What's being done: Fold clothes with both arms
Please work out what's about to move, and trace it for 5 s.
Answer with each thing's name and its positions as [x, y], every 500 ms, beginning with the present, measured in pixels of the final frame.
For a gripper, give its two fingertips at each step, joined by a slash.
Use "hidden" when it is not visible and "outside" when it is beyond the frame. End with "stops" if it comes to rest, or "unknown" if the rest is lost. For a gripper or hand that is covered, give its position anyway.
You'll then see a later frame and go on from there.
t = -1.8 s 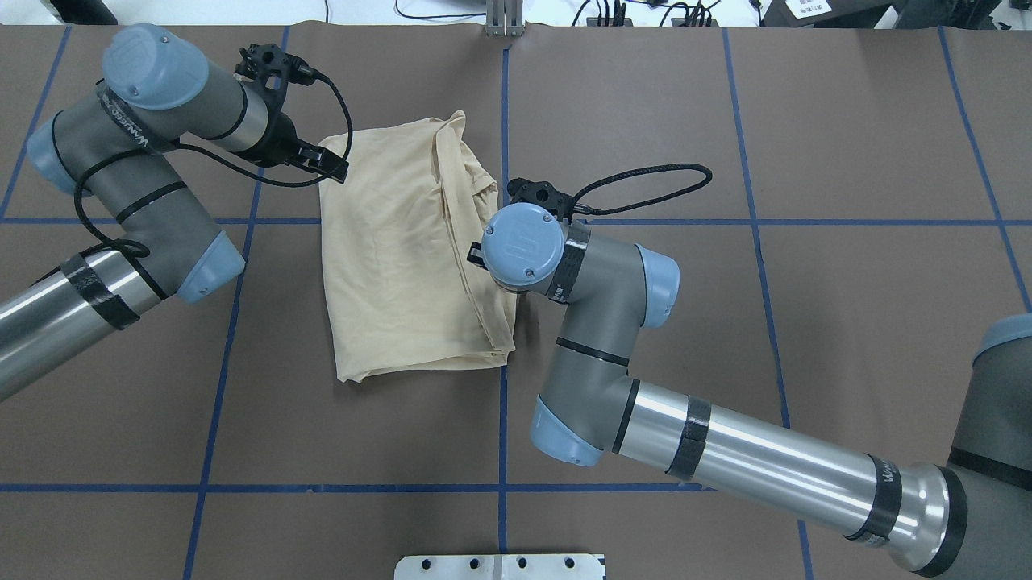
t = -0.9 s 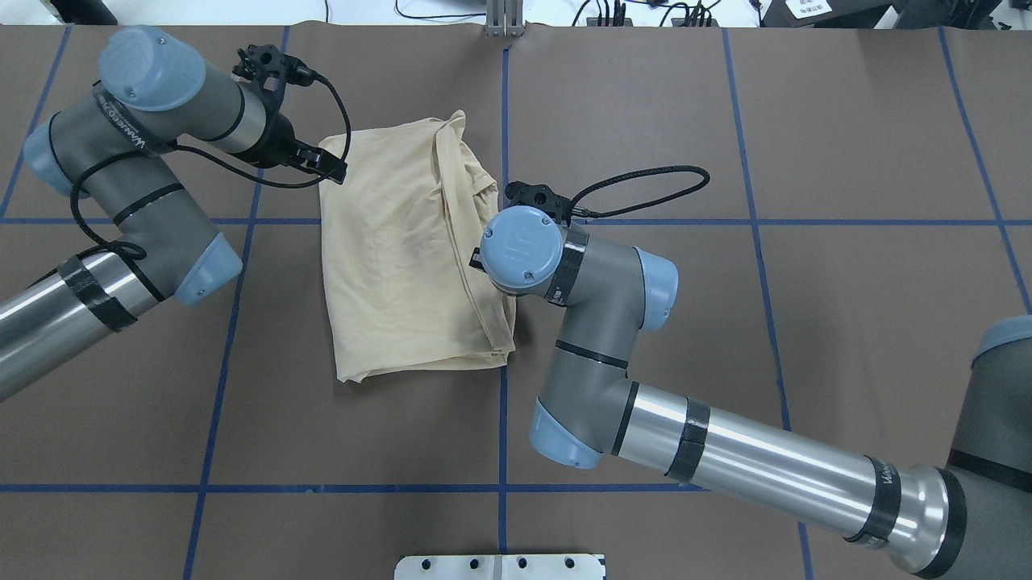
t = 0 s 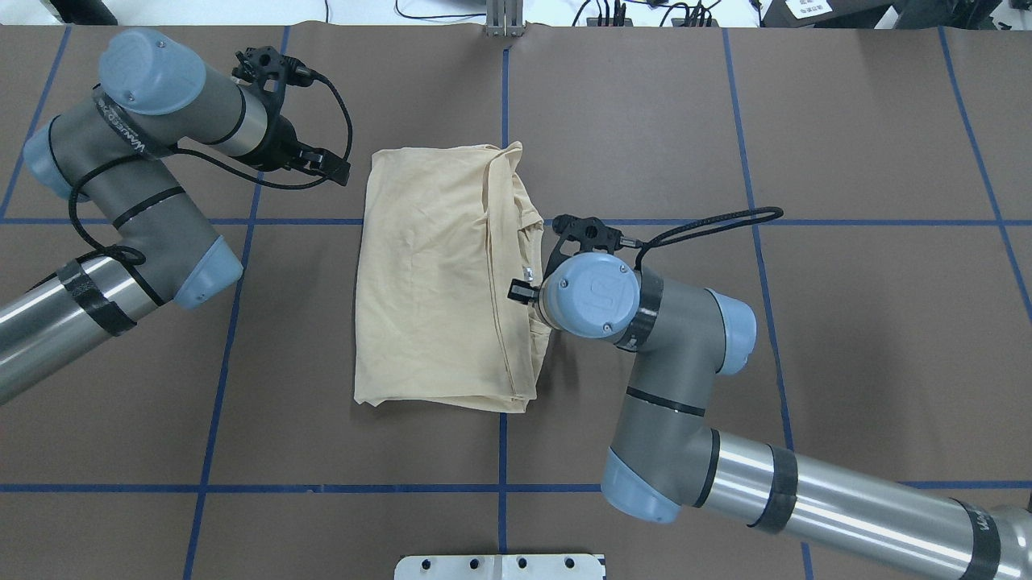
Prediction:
robot's right gripper: [540, 306]/[560, 312] [492, 244]/[549, 260] [471, 241]/[528, 247] [476, 253]/[532, 248] [484, 258]/[539, 249] [483, 257]/[536, 248] [483, 257]/[536, 247] [491, 258]/[543, 245] [501, 253]/[553, 237] [524, 246]/[576, 227] [576, 250]/[628, 229]

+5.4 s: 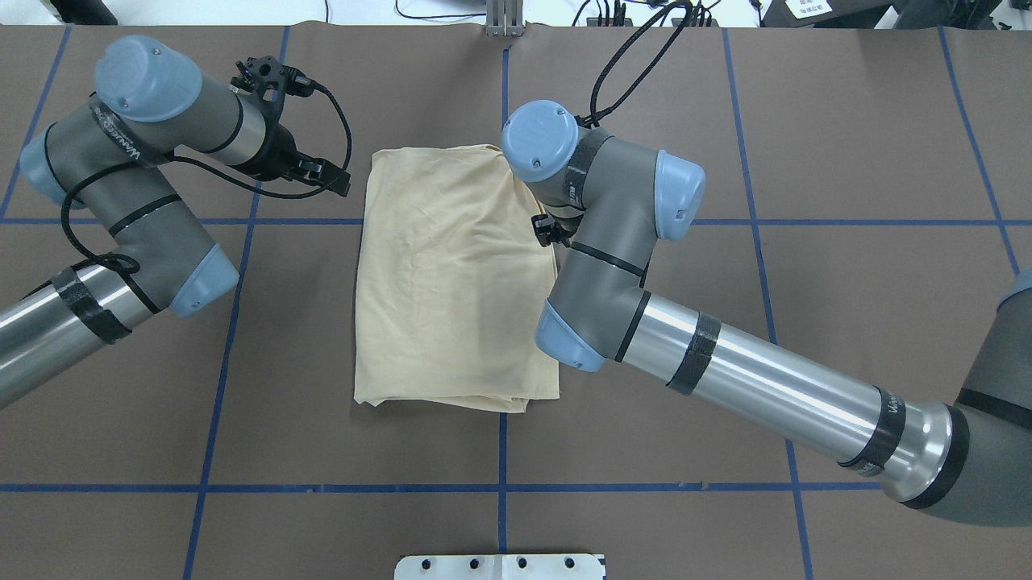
robot's left gripper: [297, 175]/[346, 190] [298, 177]/[348, 191] [301, 249]/[354, 259] [330, 346]/[385, 351] [351, 379]/[388, 381] [357, 389]/[389, 390] [360, 391]/[391, 392] [379, 392]/[384, 392] stops
robot's right gripper: [567, 240]/[621, 222] [518, 221]/[575, 219] [544, 283]/[603, 290] [531, 317]/[591, 330] [528, 326]/[587, 338] [527, 329]/[586, 341] [526, 330]/[586, 342] [525, 332]/[585, 344] [513, 346]/[571, 366] [510, 358]/[553, 392] [500, 358]/[535, 393]

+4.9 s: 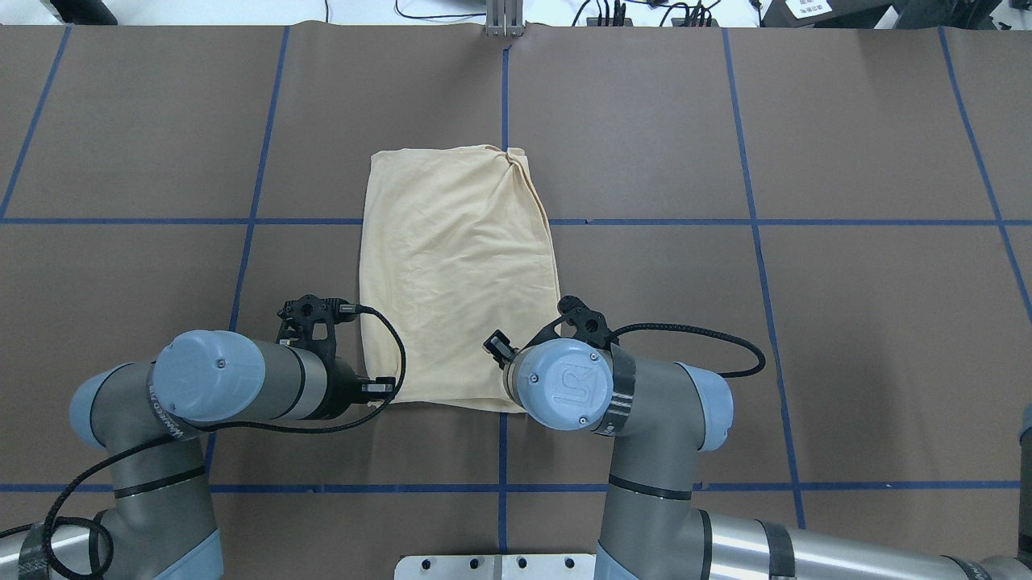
cream shirt: [456, 279] [456, 279] [457, 279] [461, 287] [477, 324] [485, 369] [485, 356] [484, 338] [481, 326] [479, 317] [479, 316]
robot's left gripper: [381, 392]/[386, 391] [382, 392]/[386, 392] [382, 391]/[387, 391] [386, 391]/[390, 391] [405, 411]/[409, 411] [402, 456]/[408, 455] [416, 394]/[421, 394] [402, 321]/[407, 321] [406, 285]/[411, 284] [377, 255]/[412, 255] [325, 209]/[382, 221]
robot's right gripper: [502, 357]/[538, 393] [499, 360]/[532, 395] [505, 371]/[519, 385] [506, 379]/[507, 381] [525, 412]/[527, 414] [547, 438]/[549, 440] [536, 375]/[538, 377] [523, 323]/[525, 325] [528, 275]/[530, 277] [522, 246]/[546, 266] [482, 243]/[533, 282]

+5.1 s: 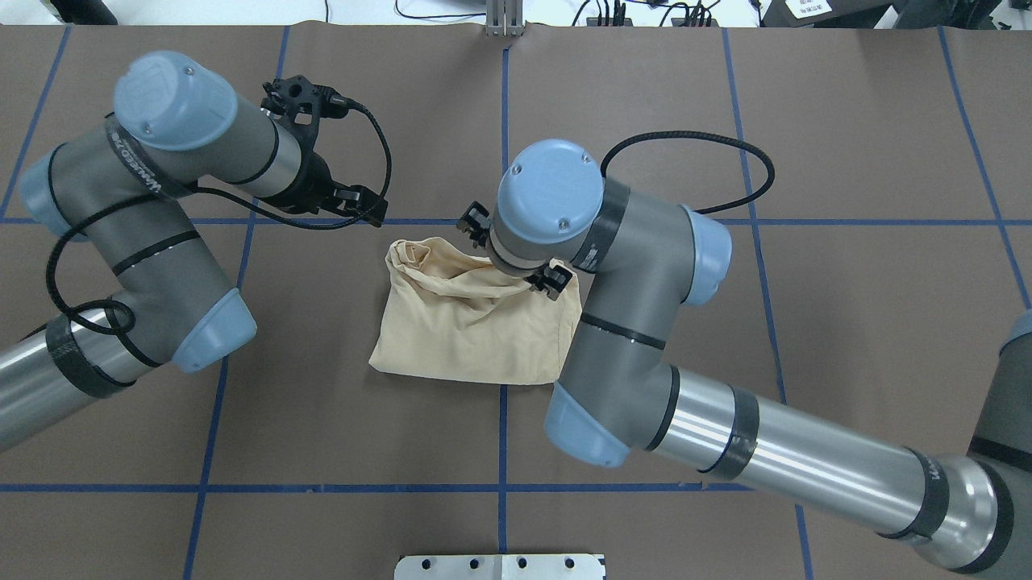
robot's left gripper: [314, 199]/[370, 213] [292, 188]/[346, 204] [291, 189]/[344, 205] [291, 189]/[345, 205] [291, 190]/[345, 206] [291, 191]/[344, 206] [291, 192]/[345, 207] [291, 191]/[345, 206] [291, 191]/[345, 206] [281, 185]/[336, 201] [195, 144]/[247, 169]
robot's right gripper: [472, 265]/[527, 298] [451, 310]/[511, 318] [460, 272]/[518, 270] [477, 207]/[535, 207] [473, 200]/[533, 201] [500, 276]/[560, 274] [509, 294]/[567, 291] [510, 260]/[567, 258] [500, 234]/[558, 234] [527, 203]/[587, 207] [681, 215]/[748, 209]

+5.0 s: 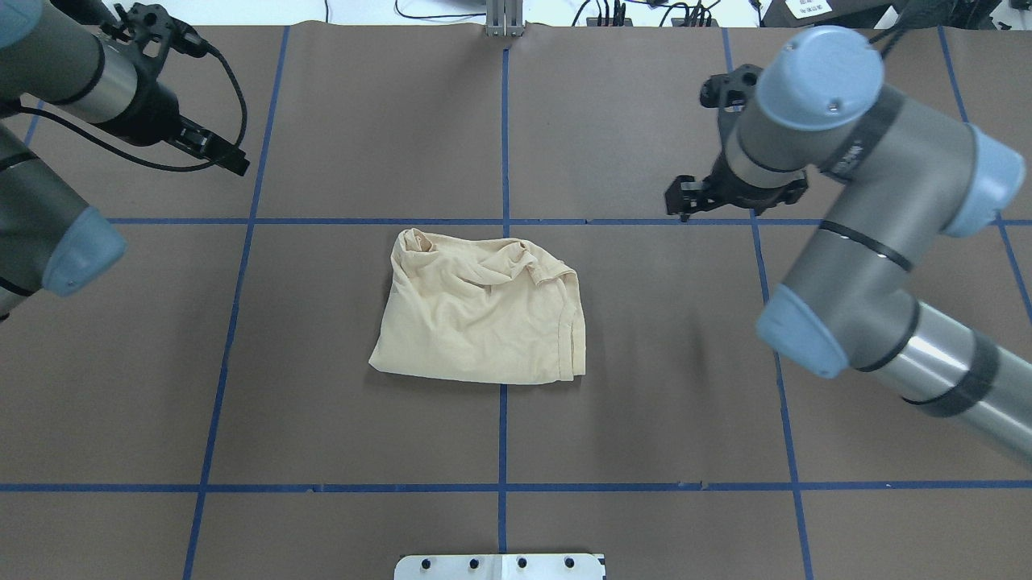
robot's left gripper: [194, 144]/[246, 169] [142, 123]/[192, 156] [112, 134]/[163, 166] outside/[21, 151] outside outside outside outside outside stops
robot's right gripper: [683, 215]/[750, 209] [919, 227]/[989, 211] outside outside outside outside outside outside stops

